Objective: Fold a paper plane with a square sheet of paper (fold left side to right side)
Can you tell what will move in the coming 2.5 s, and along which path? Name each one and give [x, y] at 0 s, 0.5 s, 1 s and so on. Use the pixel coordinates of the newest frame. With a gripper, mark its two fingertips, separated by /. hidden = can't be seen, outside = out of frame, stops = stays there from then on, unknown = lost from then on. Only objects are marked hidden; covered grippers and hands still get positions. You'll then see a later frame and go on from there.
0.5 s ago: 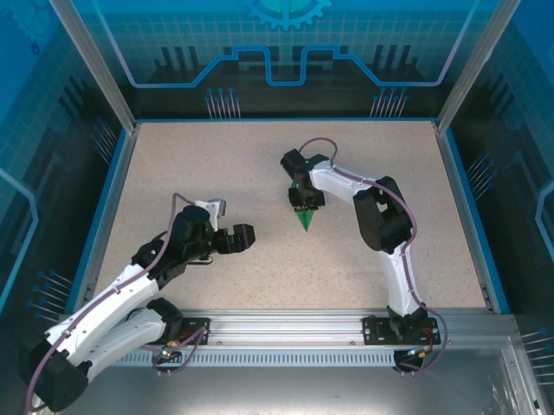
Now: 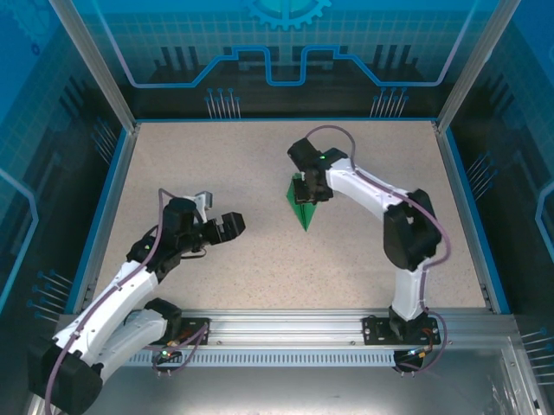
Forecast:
robot's left gripper: [219, 228]/[243, 221] [176, 213]/[206, 204] [161, 220]/[192, 213] [176, 204]/[206, 203] [182, 195]/[210, 195] [183, 195]/[211, 195]
robot's right gripper: [301, 200]/[314, 198] [357, 193]/[390, 195] [371, 206]/[401, 210] [362, 197]/[391, 195] [362, 193]/[391, 191] [359, 194]/[388, 190]

